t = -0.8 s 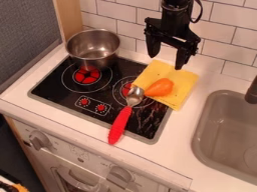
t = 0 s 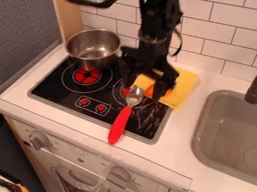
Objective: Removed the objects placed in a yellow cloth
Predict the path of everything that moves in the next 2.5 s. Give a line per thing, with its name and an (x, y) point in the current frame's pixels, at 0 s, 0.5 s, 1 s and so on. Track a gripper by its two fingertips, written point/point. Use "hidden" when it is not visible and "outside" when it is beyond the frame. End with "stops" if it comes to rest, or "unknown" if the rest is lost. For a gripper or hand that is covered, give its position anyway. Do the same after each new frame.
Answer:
red-handled metal spoon: (125, 115) (125, 115) (130, 117) (122, 108) (102, 99) (85, 93)
orange toy carrot: (160, 88) (160, 88) (163, 91) (169, 118) (163, 137) (155, 149)
black robot gripper: (127, 86)/(155, 102) (113, 115)/(138, 129) (117, 123)/(135, 133) (112, 113)/(125, 122) (91, 103)/(104, 111) (73, 98)/(87, 104)

